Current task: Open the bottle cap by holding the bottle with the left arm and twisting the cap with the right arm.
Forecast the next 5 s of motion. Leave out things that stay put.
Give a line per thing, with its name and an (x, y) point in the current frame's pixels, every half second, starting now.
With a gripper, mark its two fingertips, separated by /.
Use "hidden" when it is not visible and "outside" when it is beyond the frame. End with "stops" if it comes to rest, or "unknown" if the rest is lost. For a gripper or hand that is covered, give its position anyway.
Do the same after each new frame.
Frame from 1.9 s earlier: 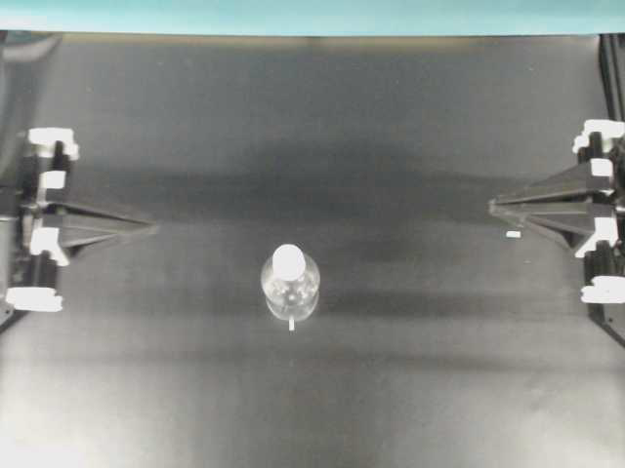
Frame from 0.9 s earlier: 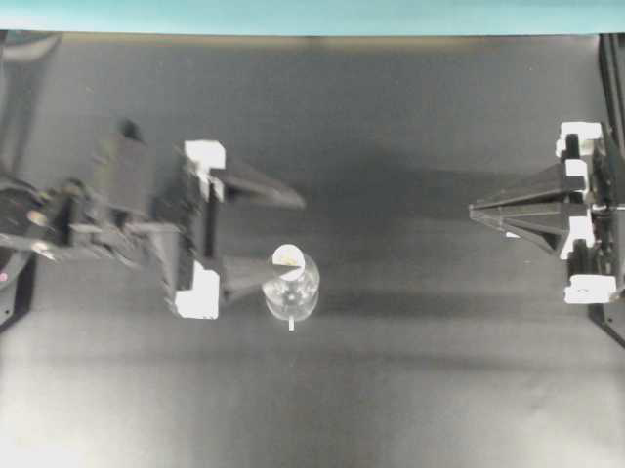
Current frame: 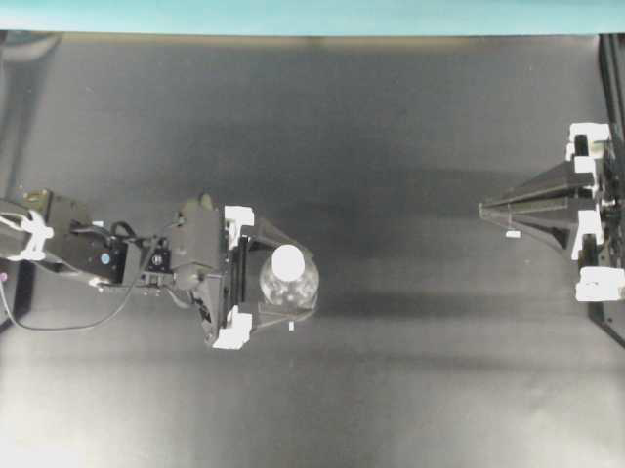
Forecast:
robot's left gripper: (322, 251)/(319, 316) (315, 262)/(313, 323) (314, 268)/(312, 318) stops
robot's right gripper: (490, 215)/(490, 206) (490, 213)/(490, 205) (490, 214)/(490, 205) (463, 233)/(464, 225) (418, 278)/(432, 226) (324, 283)/(365, 235) (262, 283)/(314, 243) (264, 284)/(313, 247) (278, 274)/(306, 250) (287, 280)/(295, 245) (299, 279)/(285, 245)

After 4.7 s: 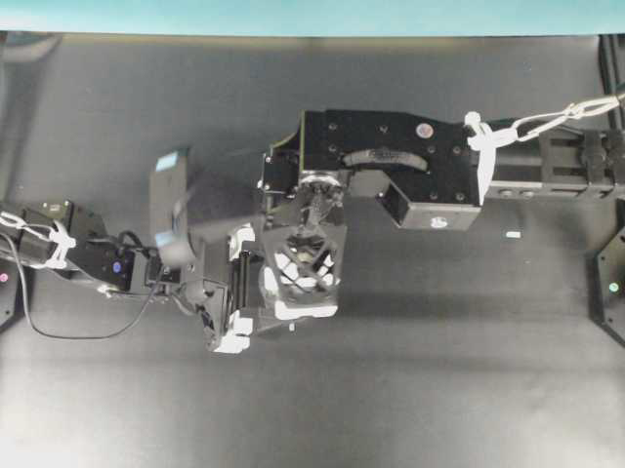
robot's right gripper: (292, 280)/(290, 244) (301, 278)/(284, 246) (303, 279)/(287, 246) (312, 292)/(288, 229) (307, 273)/(328, 206) (256, 240)/(314, 198) (270, 302)/(321, 254) (265, 296)/(315, 249) (274, 279)/(304, 251) (282, 279)/(301, 247) (288, 282)/(282, 246)

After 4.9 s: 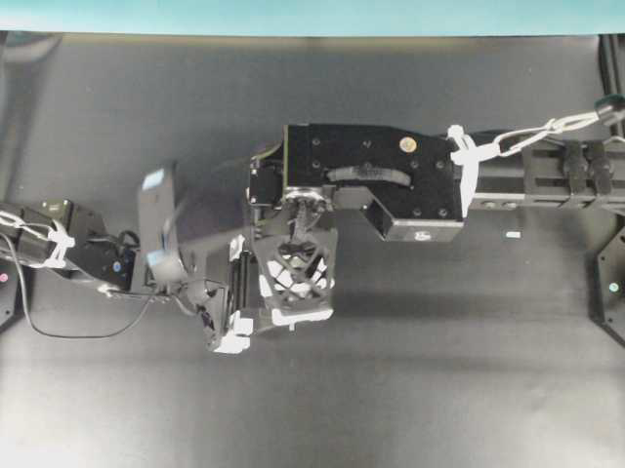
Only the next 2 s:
robot's right gripper: (289, 282)/(288, 245) (294, 280)/(277, 247) (299, 279)/(284, 245) (304, 282)/(285, 218) (342, 284)/(331, 213)

